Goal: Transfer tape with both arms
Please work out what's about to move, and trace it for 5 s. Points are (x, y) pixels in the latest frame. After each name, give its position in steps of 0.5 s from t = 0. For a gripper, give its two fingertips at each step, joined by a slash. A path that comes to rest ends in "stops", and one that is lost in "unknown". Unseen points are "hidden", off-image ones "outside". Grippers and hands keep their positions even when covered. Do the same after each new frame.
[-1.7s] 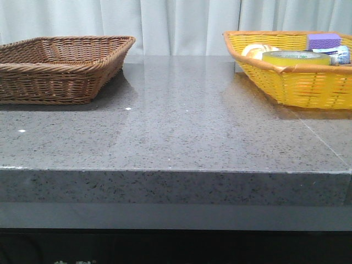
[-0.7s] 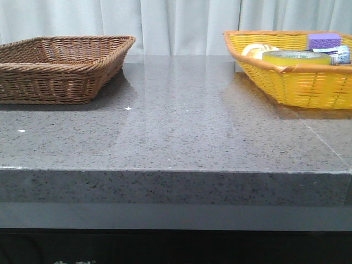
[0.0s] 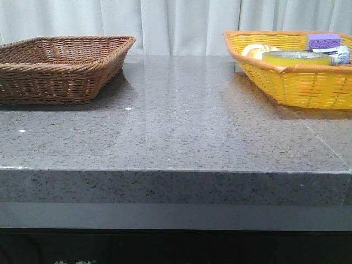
yellow tape roll: (296, 70) (296, 70) (296, 70) (296, 70) (296, 70) (296, 70) (296, 70) (297, 49) (298, 22) hidden (168, 30)
robot's right gripper: outside outside outside outside outside (328, 20)/outside (306, 47)/(334, 52) (304, 69)/(323, 73) (311, 31)/(323, 33) outside (184, 31)/(195, 31)

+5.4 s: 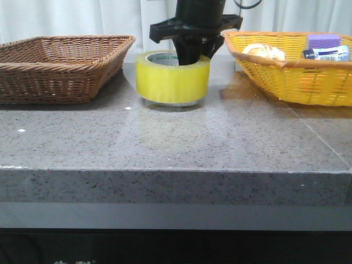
yellow tape roll: (173, 78) (177, 88) (177, 88) (177, 88) (177, 88) (177, 88) (177, 88) (177, 88) (176, 88) (169, 69) (147, 13)
robot's left gripper: outside outside outside outside outside outside (154, 23)/(165, 34) (175, 75)/(183, 89) (177, 97)/(183, 108) (175, 88)/(179, 93) (166, 12)/(174, 16)
robot's right gripper: (187, 72)/(198, 70) (182, 53)/(204, 49) outside outside outside stops

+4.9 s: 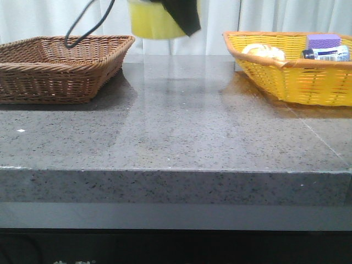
yellow tape roll: (164, 15) (96, 8) (48, 21) (47, 54) (52, 64) stops
robot's left gripper: (175, 24)/(183, 28) (121, 6)/(131, 9) (59, 28)/(70, 31) (66, 61)/(83, 64) (56, 23)/(78, 25) outside outside outside outside outside outside

